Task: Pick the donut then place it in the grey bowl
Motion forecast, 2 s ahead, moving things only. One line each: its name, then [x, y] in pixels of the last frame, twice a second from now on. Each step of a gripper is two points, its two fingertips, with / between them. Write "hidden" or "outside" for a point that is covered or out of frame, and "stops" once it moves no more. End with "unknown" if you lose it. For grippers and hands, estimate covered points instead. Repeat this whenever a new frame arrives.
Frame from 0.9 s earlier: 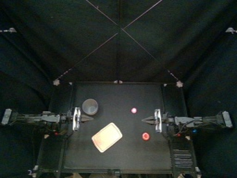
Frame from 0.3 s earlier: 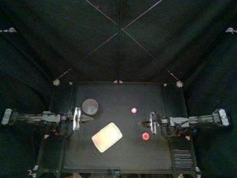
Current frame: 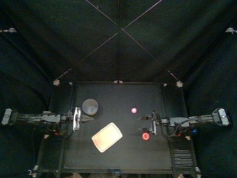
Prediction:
right gripper: [138, 129]/[138, 119] [141, 136]/[140, 125] [143, 139]/[143, 129] [143, 139]/[145, 130] [142, 140]/[147, 131]

